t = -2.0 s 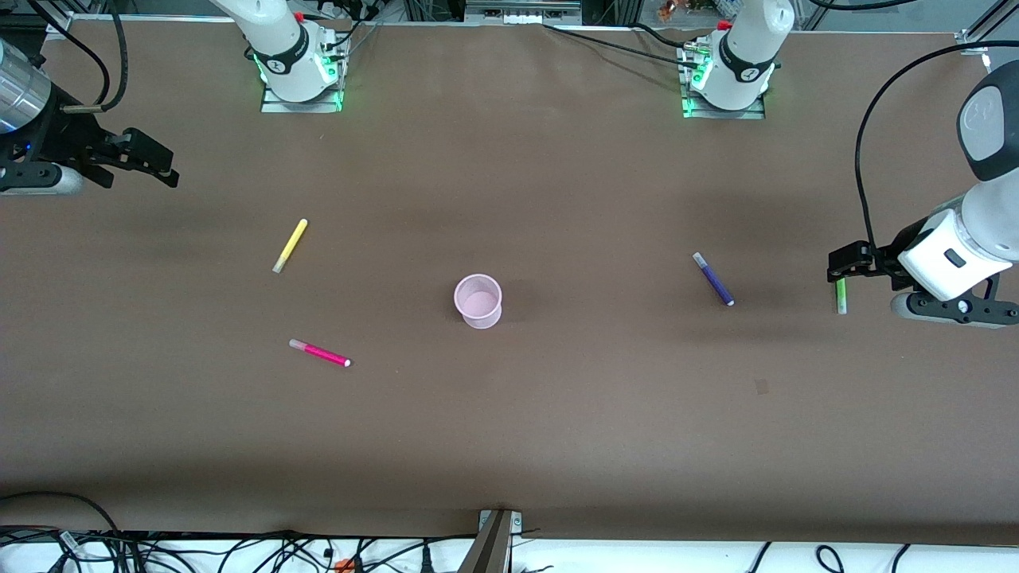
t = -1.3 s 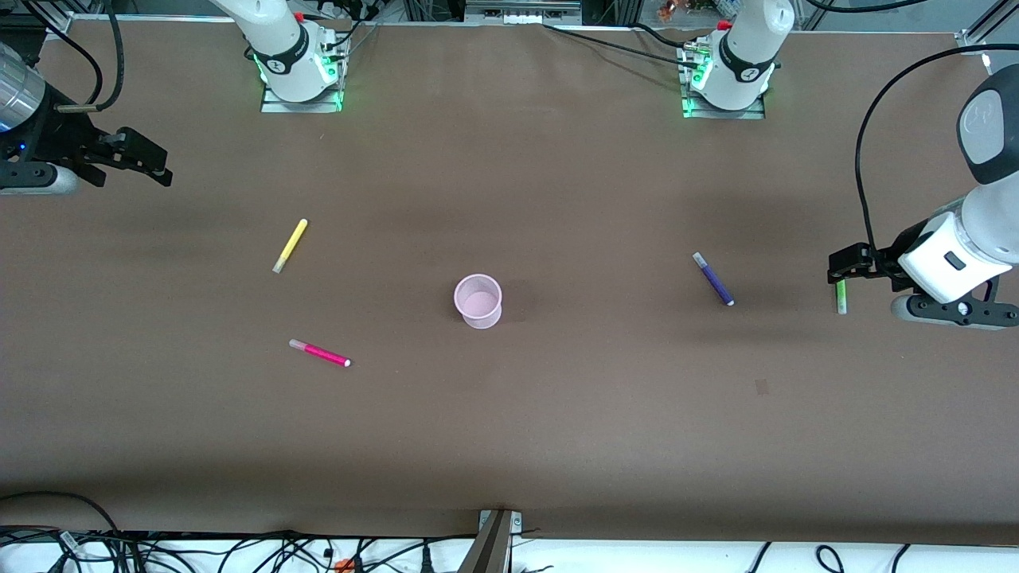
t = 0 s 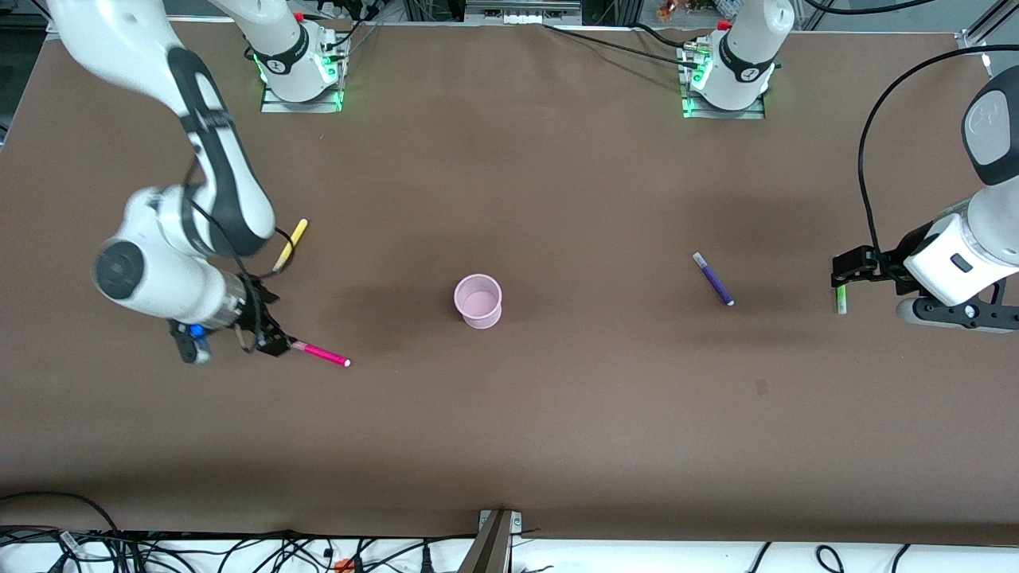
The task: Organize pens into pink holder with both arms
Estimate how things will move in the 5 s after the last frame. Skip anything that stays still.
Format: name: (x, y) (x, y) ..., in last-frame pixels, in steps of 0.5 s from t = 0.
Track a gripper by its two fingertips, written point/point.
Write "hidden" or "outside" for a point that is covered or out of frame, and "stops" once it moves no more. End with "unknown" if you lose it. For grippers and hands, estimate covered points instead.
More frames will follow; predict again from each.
pink pen: (320, 352) (320, 352) (330, 359) (332, 359) (332, 359) (333, 358) (341, 355) (353, 350) (392, 315) (450, 289) (482, 286)
purple pen: (713, 279) (713, 279) (713, 279) (713, 279) (713, 279) (713, 279) (715, 285) (718, 294) (744, 305) (743, 314) (740, 315)
robot's left gripper: (835, 281)/(895, 287) (827, 283)/(884, 288) (771, 308)/(816, 301) (734, 325)/(766, 301) (709, 304)/(730, 286) (708, 297)/(724, 284) (714, 293)/(720, 288) (722, 305)/(728, 301) (749, 321)/(756, 315) (747, 327)/(753, 322) (746, 328)/(752, 323)
robot's right gripper: (271, 300)/(288, 339) (314, 344)/(323, 384) (333, 355)/(338, 390) (340, 344)/(344, 381) (346, 344)/(348, 378) (350, 354)/(352, 370) (356, 357)/(356, 365) (373, 350)/(375, 357) (412, 304)/(414, 313) (470, 282)/(472, 292) (512, 279)/(513, 288)

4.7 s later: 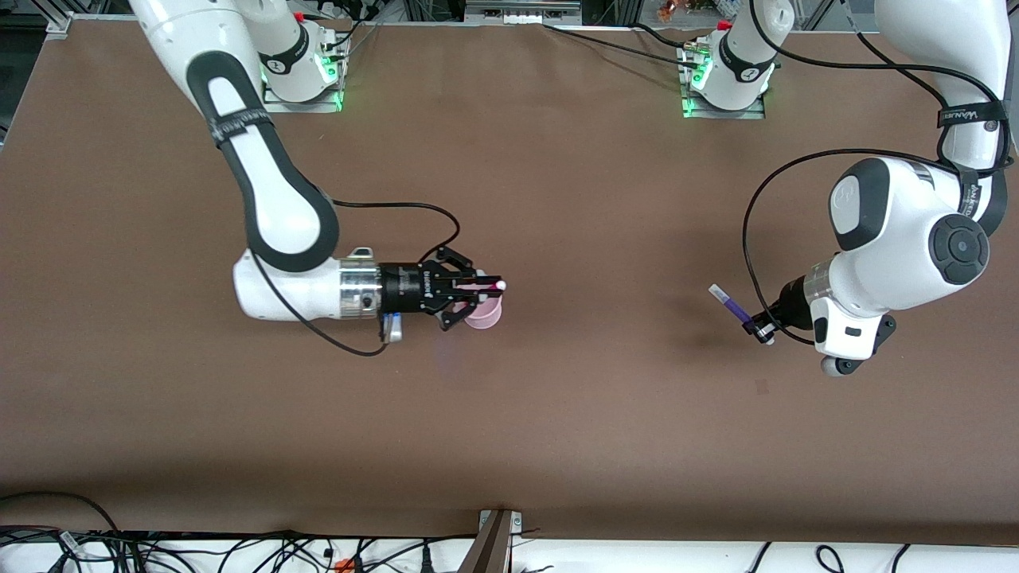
purple pen: (740, 315) (740, 315) (723, 315) (685, 310) (670, 312) (607, 319) (553, 317) (510, 313) (501, 308) (491, 304) (484, 302)
robot's left gripper: (746, 328)/(752, 322) (746, 328)/(752, 323) (729, 329)/(736, 323) (690, 324)/(697, 318) (678, 324)/(685, 317) (615, 330)/(620, 323) (550, 326)/(555, 319) (516, 320)/(521, 314) (502, 312)/(508, 306) (496, 306)/(502, 301) (484, 314)/(505, 297)
robot's right gripper: (499, 282)/(500, 291) (510, 280)/(511, 289) (507, 279)/(508, 287) (505, 278)/(506, 288) (484, 273)/(488, 313) (375, 291)/(396, 323) (224, 248)/(268, 262) (135, 222)/(194, 224) (120, 224)/(182, 224) (115, 226)/(178, 227) (124, 228)/(186, 229)

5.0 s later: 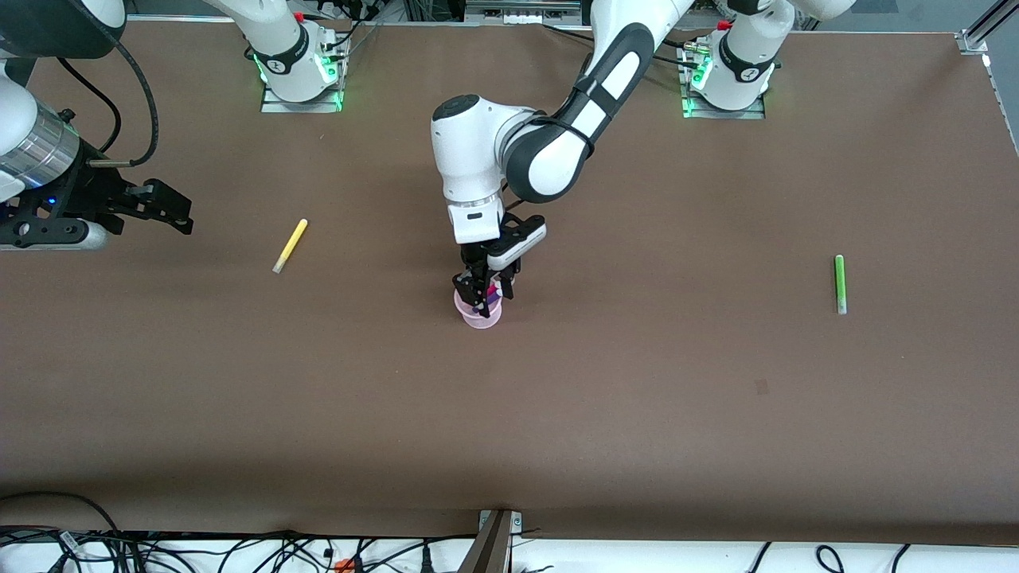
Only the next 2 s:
robot's left gripper: (484, 315)/(505, 298) (558, 356)/(578, 329) (698, 354)/(725, 322) (789, 304)/(837, 286) (803, 250)/(858, 243)

